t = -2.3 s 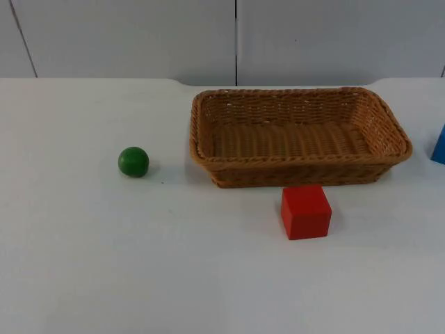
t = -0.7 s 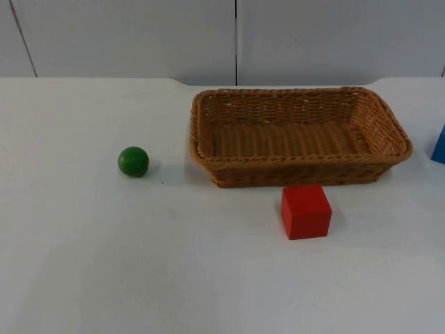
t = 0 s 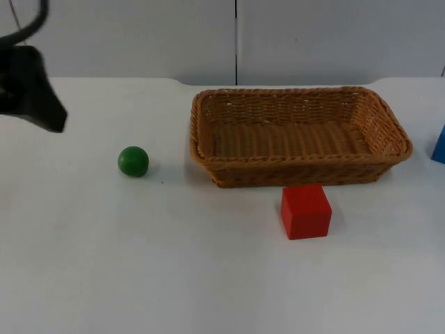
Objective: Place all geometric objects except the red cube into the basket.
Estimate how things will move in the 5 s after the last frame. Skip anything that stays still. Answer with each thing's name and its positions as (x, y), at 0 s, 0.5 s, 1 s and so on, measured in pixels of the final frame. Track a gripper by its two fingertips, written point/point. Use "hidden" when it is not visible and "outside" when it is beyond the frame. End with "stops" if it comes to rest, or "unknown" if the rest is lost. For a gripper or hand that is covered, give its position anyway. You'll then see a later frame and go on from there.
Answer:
green ball: (133, 161) (133, 161) (133, 161) (133, 161) (127, 165) (132, 130) (172, 81) (232, 85) (254, 121) (262, 134) (271, 147)
robot's left gripper: outside/(45, 127) (87, 126)/(143, 137) (111, 147)/(160, 158) (113, 153)/(161, 165) (121, 163)/(144, 170) (110, 103)/(136, 109) (166, 78)/(192, 87) (242, 78)/(266, 88) (249, 119)/(271, 128) (238, 121)/(285, 135) (206, 113)/(261, 125)

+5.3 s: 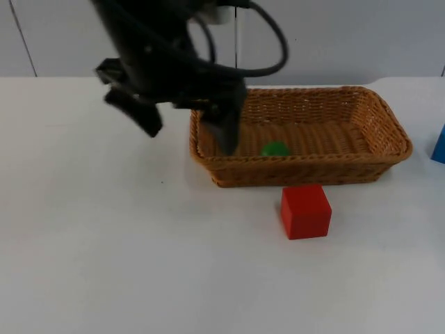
blue cube: (444, 145) (444, 145) (444, 145) (444, 145) (444, 145) (444, 145) (444, 136) (444, 127) hidden hidden (332, 82)
robot's left gripper: (165, 134)/(223, 147) (5, 173)/(76, 174) outside outside outside outside outside outside outside stops
robot's right gripper: outside outside outside outside outside outside (428, 156)/outside outside outside (398, 29)/(429, 23) (306, 76)/(335, 69)

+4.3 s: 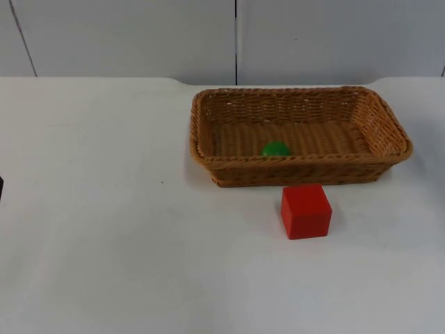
blue cube: hidden hidden (328, 100) (319, 129) stops
robot's right gripper: outside (316, 56)/(344, 48) (296, 92)/(322, 86) (289, 125)/(324, 116) (310, 22)/(358, 13) outside outside outside outside outside outside

